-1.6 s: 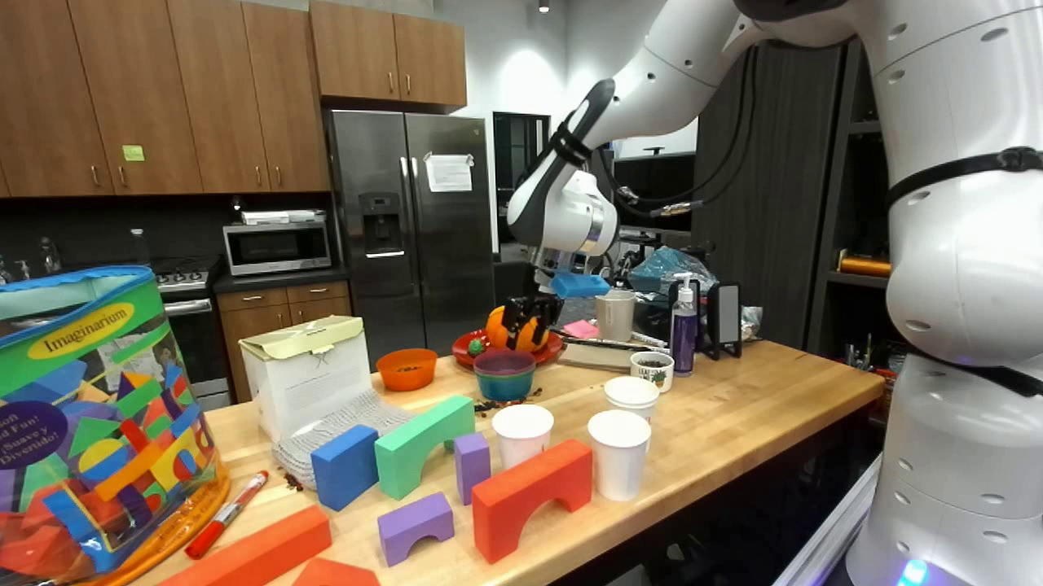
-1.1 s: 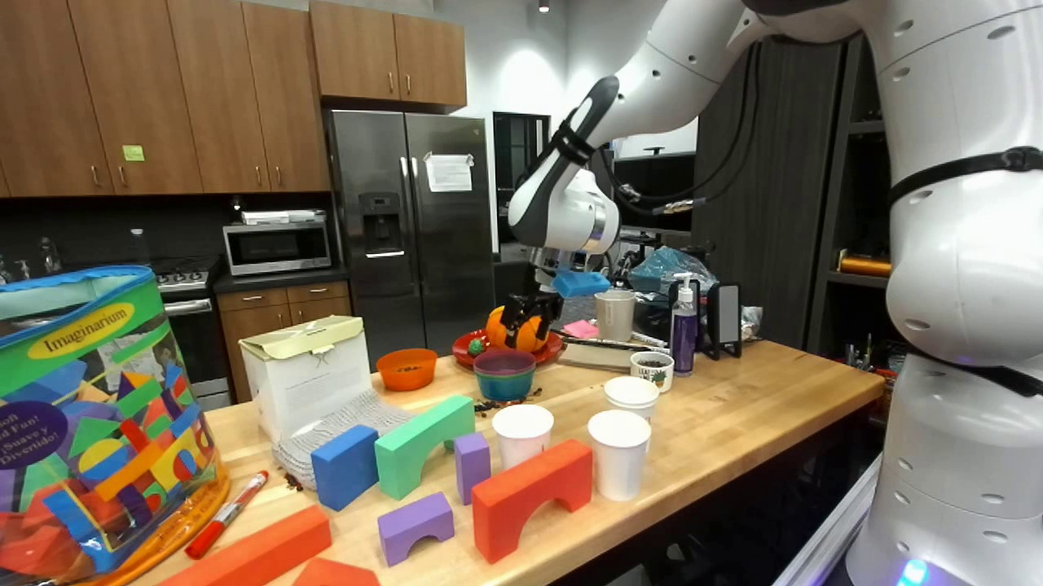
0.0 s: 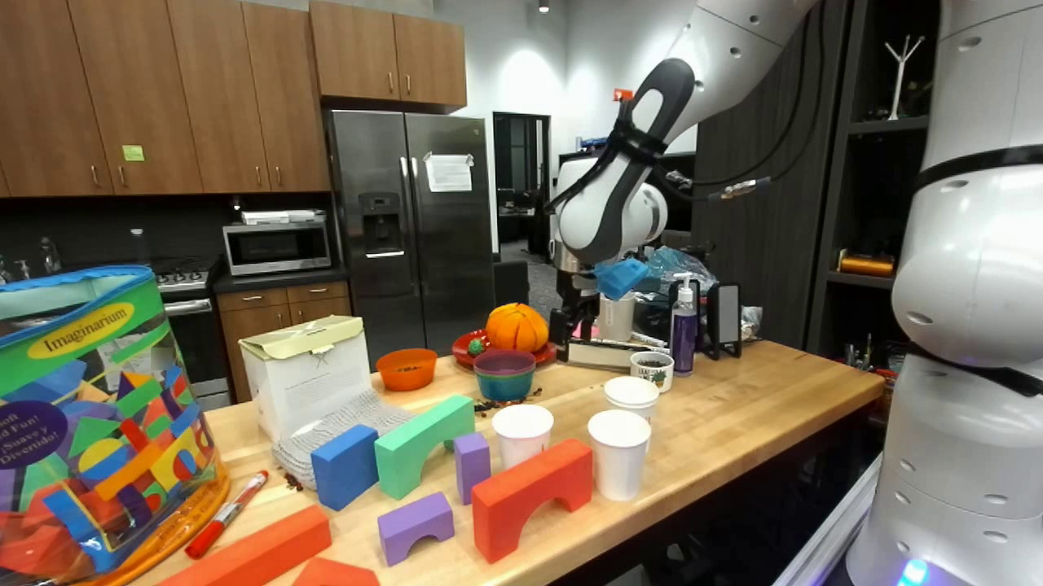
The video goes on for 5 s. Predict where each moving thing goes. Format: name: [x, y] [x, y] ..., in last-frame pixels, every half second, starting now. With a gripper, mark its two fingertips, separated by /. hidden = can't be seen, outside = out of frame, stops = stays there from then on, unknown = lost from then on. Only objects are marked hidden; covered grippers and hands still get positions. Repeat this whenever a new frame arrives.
gripper: [585, 341]/[564, 360] [601, 350]/[584, 372] [605, 352]/[589, 375] [605, 347]/[594, 373] [598, 334]/[590, 362] [595, 320]/[588, 348] [592, 308]/[584, 335] [539, 291]/[524, 313] [493, 290]/[473, 309] [462, 305]/[441, 323] [452, 319]/[427, 336]

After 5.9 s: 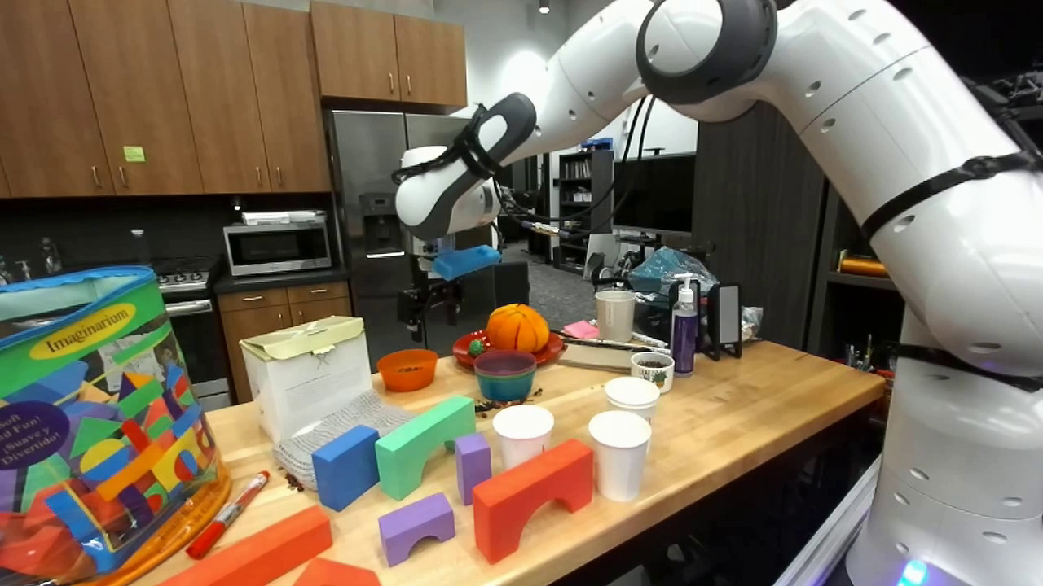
gripper: [452, 324]/[420, 339] [454, 332]/[420, 347] [454, 331]/[420, 345] [454, 330]/[420, 344] [453, 332]/[419, 346] [452, 352]/[417, 365] [445, 352]/[409, 362] [441, 347]/[405, 356] [442, 349]/[405, 358] [437, 353]/[409, 360] [426, 357]/[418, 359]

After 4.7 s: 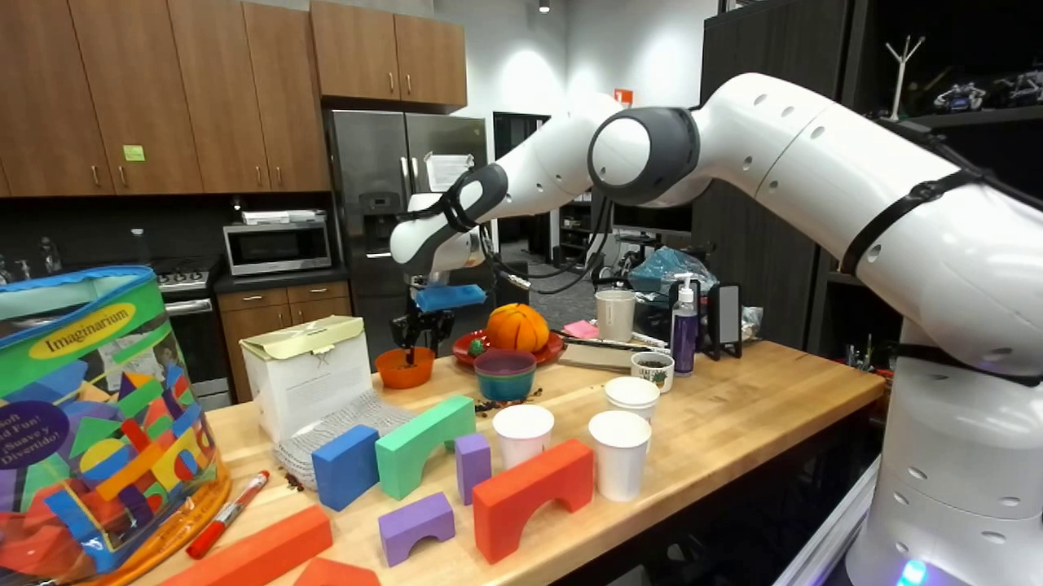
orange bowl: [404, 368] [397, 369] [394, 370] [395, 370] [398, 370] [406, 371] [414, 372] [422, 374] [427, 375] stops
gripper: [433, 355]/[412, 360] [422, 356]/[420, 356] [421, 354]/[420, 354] [422, 355]/[421, 355] [424, 356]/[423, 357] [430, 357]/[428, 358] [441, 358]/[440, 358] [450, 361]/[447, 362] [468, 374]/[449, 380] [467, 375]/[451, 381] [458, 374]/[457, 374]

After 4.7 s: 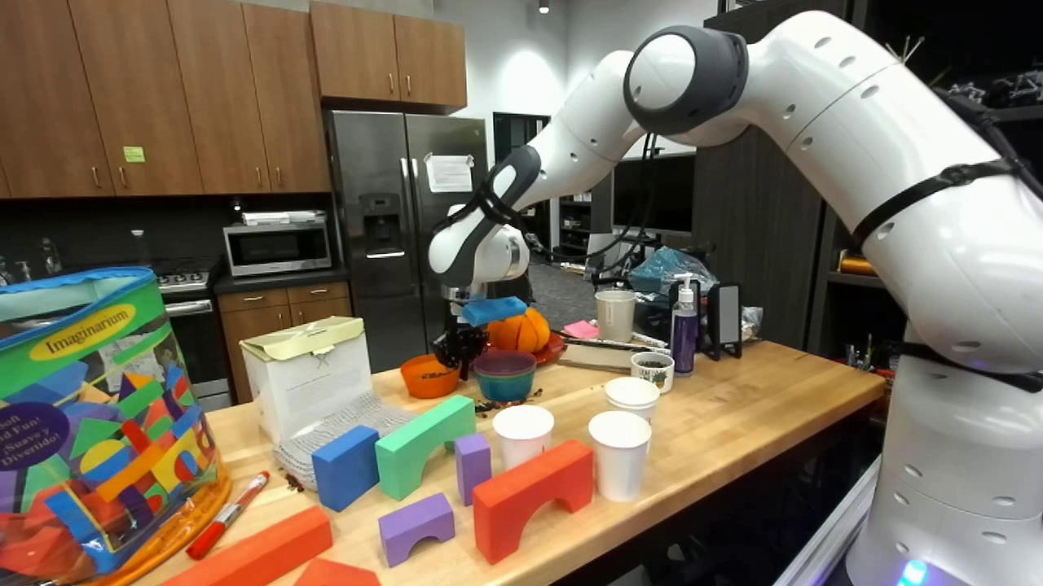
orange bowl: [430, 376] [433, 379] [432, 377] [421, 362] [428, 341] [463, 339] [502, 350] [516, 348] [520, 337] [515, 334] [504, 334]
gripper: [463, 377]/[454, 380] [459, 374]/[457, 374] [459, 374]/[457, 374] [444, 356]/[442, 356] [447, 334]/[445, 335] [484, 334]/[483, 335] [522, 347]/[521, 347] [533, 347]/[532, 347] [535, 336]/[534, 336] [529, 334]/[529, 334] [519, 331]/[518, 331]

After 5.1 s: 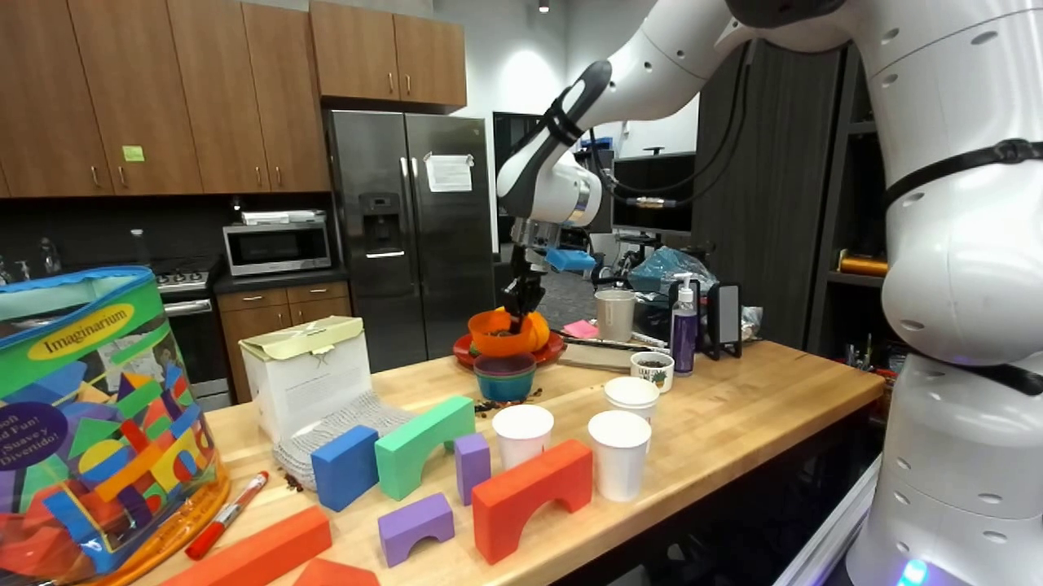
orange bowl: [500, 334] [496, 340] [496, 345] [498, 349] [504, 354] [513, 361] [513, 361] [513, 361] [515, 363] [525, 366] [526, 366]
translucent blue bowl: [505, 376] [505, 376] [505, 376] [505, 376] [508, 375] [513, 374] [513, 374] [513, 374] [515, 375] [525, 378] [526, 378]
gripper: [516, 333]/[515, 333] [511, 339]/[510, 339] [512, 344]/[511, 344] [514, 348]/[513, 348] [516, 350]/[512, 351] [522, 345]/[505, 349] [526, 340]/[502, 345] [531, 340]/[507, 347] [553, 352]/[530, 362] [572, 355]/[549, 368] [557, 342]/[531, 352]

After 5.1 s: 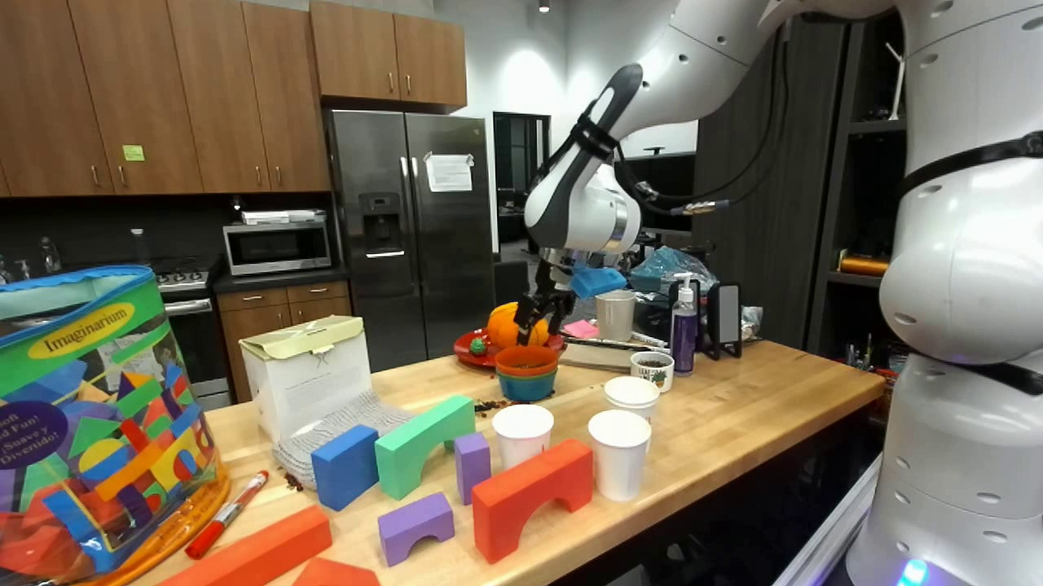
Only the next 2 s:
gripper: [551, 334]/[523, 344] [552, 319]/[523, 327] [589, 325]/[558, 333] [616, 333]/[584, 342] [616, 337]/[584, 346]

